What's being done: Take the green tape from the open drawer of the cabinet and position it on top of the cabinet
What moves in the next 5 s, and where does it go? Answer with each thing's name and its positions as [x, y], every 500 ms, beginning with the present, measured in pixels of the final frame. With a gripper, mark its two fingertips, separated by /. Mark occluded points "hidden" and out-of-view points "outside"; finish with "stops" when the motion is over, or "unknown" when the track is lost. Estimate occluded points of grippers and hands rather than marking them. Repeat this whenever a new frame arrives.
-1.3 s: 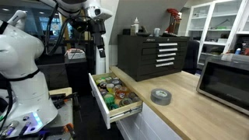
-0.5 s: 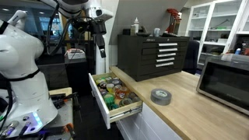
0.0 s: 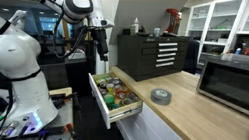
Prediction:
gripper: [107, 61]/[103, 60] [106, 62]/[101, 62] [118, 68]/[111, 67] [132, 75]/[123, 73] [134, 77]/[125, 75] [131, 80]/[122, 78] [125, 82]/[116, 80] [119, 84]/[111, 82] [118, 88]/[109, 85] [123, 92]/[114, 90] [124, 93]/[115, 90]

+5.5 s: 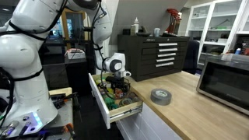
green tape roll: [126, 103] [126, 103] [126, 103] [126, 103] [128, 102] [127, 102] [125, 98] [125, 92] [125, 87] [129, 86] [133, 84]
gripper: [124, 96]/[115, 94] [125, 100]/[116, 97] [127, 103]/[118, 100] [127, 104]/[122, 102] [125, 103]/[124, 103] [124, 103]/[123, 102] [121, 99]/[120, 99] [119, 94]/[118, 93] [121, 86]/[119, 86] [123, 82]/[122, 82] [125, 82]/[124, 82]

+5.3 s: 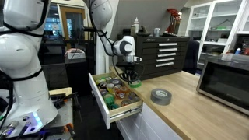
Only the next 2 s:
green tape roll: [135, 84] [146, 92] [149, 89] stops
gripper: [131, 85]/[130, 85] [143, 93]/[141, 92] [145, 90]/[144, 89] [148, 89]/[142, 88] [150, 84]/[140, 83]

